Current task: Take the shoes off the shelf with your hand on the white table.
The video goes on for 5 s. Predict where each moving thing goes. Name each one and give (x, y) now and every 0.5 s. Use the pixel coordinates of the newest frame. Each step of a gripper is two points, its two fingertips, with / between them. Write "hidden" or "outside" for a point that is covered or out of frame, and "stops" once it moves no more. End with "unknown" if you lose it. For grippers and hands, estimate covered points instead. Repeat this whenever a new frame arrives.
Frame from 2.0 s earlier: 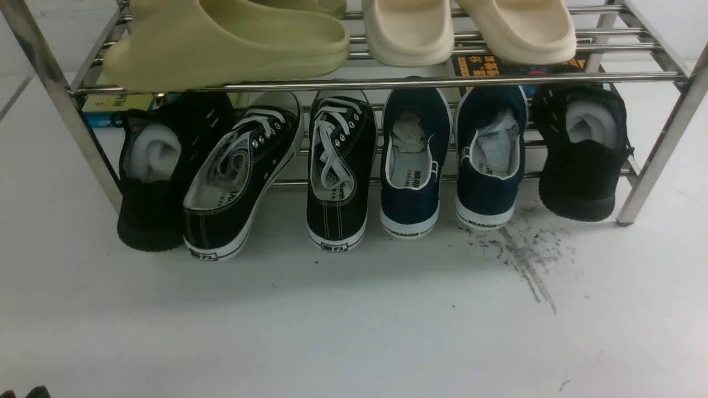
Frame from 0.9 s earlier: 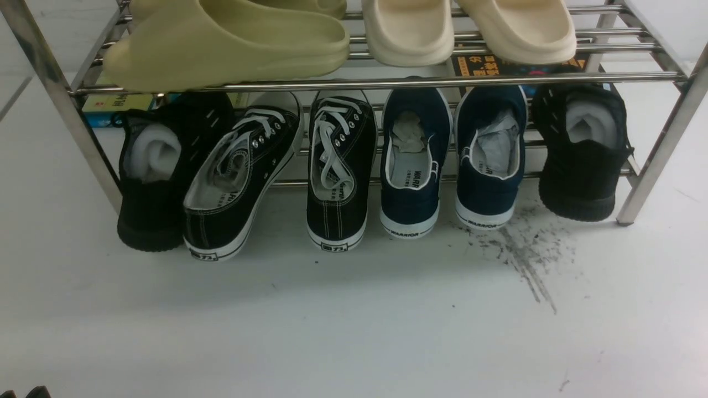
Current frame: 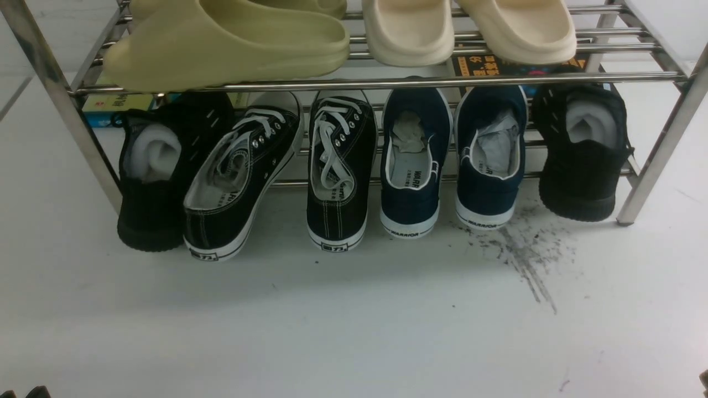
navy slip-on shoe with white stuffing: (490, 155) (490, 155) (490, 155) (490, 155) (490, 155) (504, 160) (519, 166) (588, 206) (558, 274) (497, 353) (413, 345)
robot's right gripper: outside outside (628, 298)/(629, 298) (506, 190)/(515, 189) (461, 157)/(496, 157) (459, 177)/(487, 174) (514, 181)/(519, 180) (593, 192)/(600, 191) (567, 245)/(573, 242) outside outside

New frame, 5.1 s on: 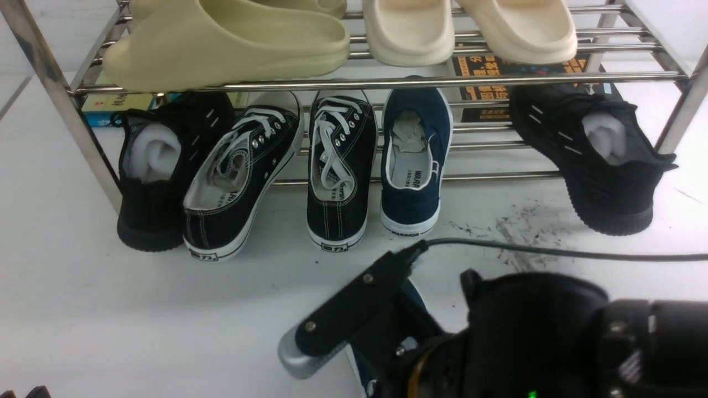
navy slip-on shoe with white stuffing: (396, 344) (380, 331) stops
navy slip-on shoe with beige stuffing: (415, 157) (415, 157) (415, 157) (415, 157) (415, 157) (415, 157) (417, 159) (450, 177) (499, 246) (514, 357) (504, 348)
robot's right gripper: outside outside (323, 388)/(371, 355) (471, 307)/(472, 307) (461, 215)/(468, 215) (405, 161)/(450, 157) (423, 163)/(452, 160) (470, 155)/(475, 154) (556, 205)/(562, 204) (588, 376)/(594, 374) (549, 354)/(555, 353)

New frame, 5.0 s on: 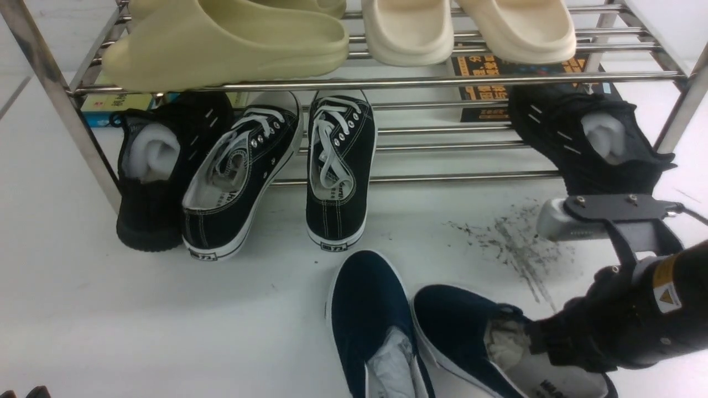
navy slip-on shoe with beige stuffing: (504, 348) (525, 302) (498, 308) (471, 315) (459, 316) stops
robot's right gripper: (549, 354)/(555, 353) (542, 279)/(548, 279) (496, 332)/(501, 332) (481, 355)/(488, 353) (487, 375)/(509, 369) (566, 337)/(607, 318) outside (661, 352)/(661, 351) (660, 353)/(661, 352) (671, 370)/(673, 368) outside

